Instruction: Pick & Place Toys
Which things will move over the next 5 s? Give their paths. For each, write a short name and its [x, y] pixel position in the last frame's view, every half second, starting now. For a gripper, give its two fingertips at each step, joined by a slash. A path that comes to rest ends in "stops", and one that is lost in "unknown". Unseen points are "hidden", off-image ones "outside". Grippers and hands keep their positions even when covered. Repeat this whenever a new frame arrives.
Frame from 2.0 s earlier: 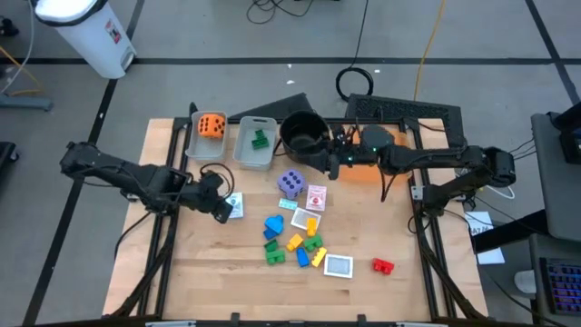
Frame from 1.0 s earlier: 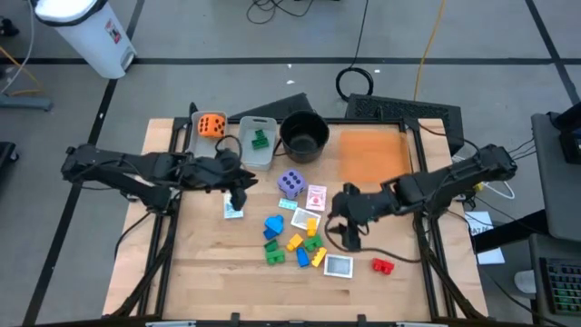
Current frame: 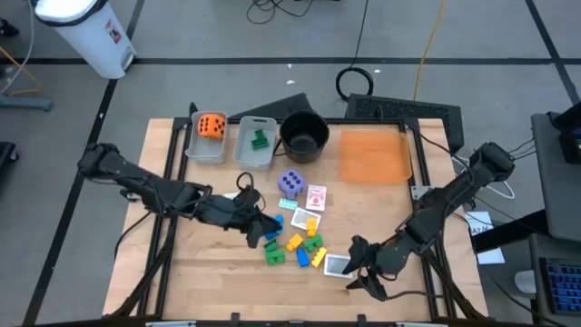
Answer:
robot's right gripper: [347, 289]/[343, 276] [349, 277]/[347, 264] [341, 274]/[337, 259] [348, 272]/[344, 258] [342, 267]/[341, 251] [341, 271]/[340, 247] [343, 279]/[343, 256] [344, 275]/[345, 253] [346, 266]/[347, 244] stops

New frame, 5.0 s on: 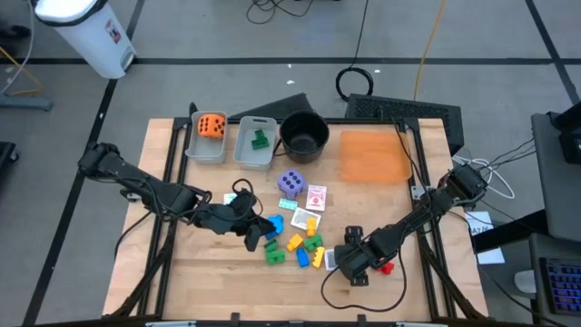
grey playing card box: [340, 260] [338, 250] [338, 217] [331, 169] [313, 146] [302, 144] [301, 143] [300, 142] [302, 140] [303, 134] [305, 131]
robot's left gripper: [275, 226]/[277, 230] [275, 225]/[277, 229] [278, 219]/[281, 223] [289, 188]/[292, 192] [292, 141]/[295, 144] [291, 135]/[296, 142] [296, 136]/[300, 141] [295, 135]/[297, 137] [296, 131]/[297, 132] [297, 126]/[298, 128] [299, 124]/[300, 127]
robot's right gripper: [347, 267]/[346, 247] [347, 266]/[345, 246] [343, 228]/[345, 208] [334, 180]/[341, 161] [315, 159]/[323, 140] [304, 158]/[313, 141] [302, 158]/[312, 140] [303, 158]/[312, 139] [304, 155]/[312, 136] [307, 147]/[314, 126] [311, 144]/[318, 122]

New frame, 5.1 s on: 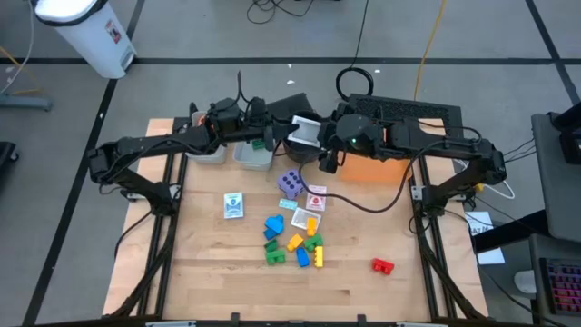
grey playing card box: [305, 132] [306, 133] [306, 131] [307, 134] [308, 129] [310, 124] [319, 123] [319, 123] [322, 118] [340, 110] [351, 121]
robot's left gripper: [299, 125]/[300, 127] [300, 126]/[301, 128] [300, 128]/[301, 130] [299, 123]/[299, 125] [299, 121]/[300, 122] [304, 116]/[305, 117] [318, 118]/[319, 119] [317, 117]/[318, 119] [312, 107]/[316, 112] [296, 87]/[297, 93] [293, 98]/[290, 106]
robot's right gripper: [311, 144]/[319, 122] [313, 145]/[320, 121] [311, 142]/[318, 119] [310, 139]/[318, 115] [302, 140]/[309, 116] [302, 137]/[311, 113] [312, 133]/[322, 111] [314, 132]/[322, 112] [314, 128]/[322, 108] [334, 116]/[344, 96] [350, 134]/[355, 117]

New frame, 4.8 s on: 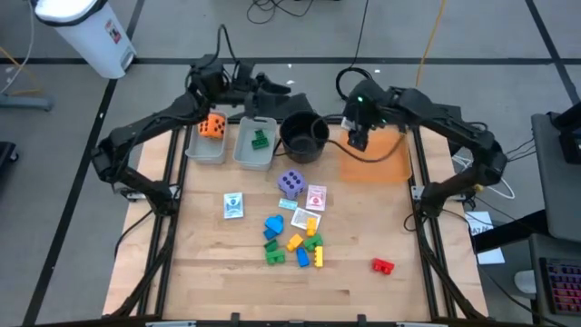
grey playing card box: [350, 116] [351, 127] [354, 139] [355, 142] [356, 145] [364, 148] [373, 150] [383, 147] [388, 148] [386, 148] [382, 147]
robot's left gripper: [291, 91]/[289, 98] [296, 113]/[292, 122] [297, 118]/[294, 128] stops
robot's right gripper: [348, 134]/[355, 117] [351, 137]/[354, 121] [353, 150]/[355, 134] [352, 154]/[355, 139] [350, 155]/[353, 141] [350, 155]/[359, 144] [362, 151]/[376, 145] [372, 142]/[388, 140] [378, 147]/[393, 148] [377, 145]/[392, 146] [373, 139]/[389, 141]

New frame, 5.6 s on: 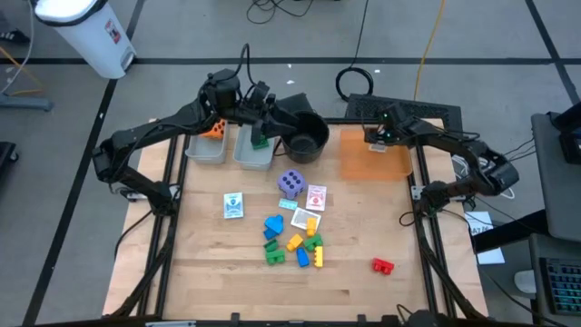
grey playing card box: [378, 145] [375, 151] [375, 152] hidden hidden hidden hidden hidden [391, 148] stops
robot's left gripper: [298, 120]/[295, 130] [298, 120]/[295, 130] [298, 120]/[295, 130] [299, 122]/[296, 132] [299, 123]/[296, 133] [300, 124]/[296, 134] [300, 126]/[297, 136] [300, 127]/[297, 137] [300, 127]/[297, 137] [295, 126]/[292, 136] [297, 145]/[293, 158]
robot's right gripper: [371, 136]/[387, 138] [370, 136]/[386, 137] [359, 144]/[372, 143] [357, 149]/[364, 149] [363, 159]/[368, 159] [368, 158]/[373, 158] [378, 156]/[381, 156] [385, 153]/[386, 153] [383, 143]/[383, 143] [342, 129]/[342, 129] [313, 159]/[313, 159]

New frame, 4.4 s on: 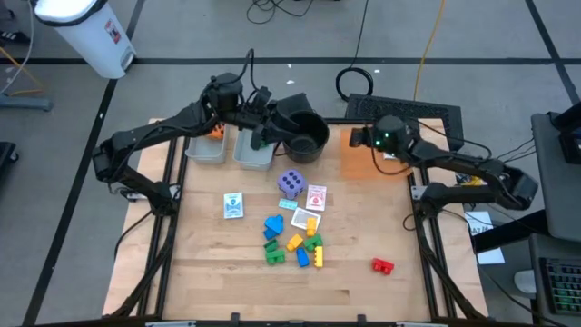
robot's left gripper: [298, 127]/[295, 137] [294, 135]/[289, 148] [302, 179]/[302, 191] [284, 203]/[290, 215] [233, 203]/[247, 207] [222, 194]/[237, 195] [218, 203]/[235, 203] [219, 206]/[241, 203] [218, 207]/[240, 205] [225, 210]/[247, 208] [229, 211]/[248, 210]
robot's right gripper: [351, 129]/[351, 129] [317, 151]/[318, 151] [308, 198]/[308, 198] [314, 225]/[313, 220] [318, 235]/[311, 217] stops

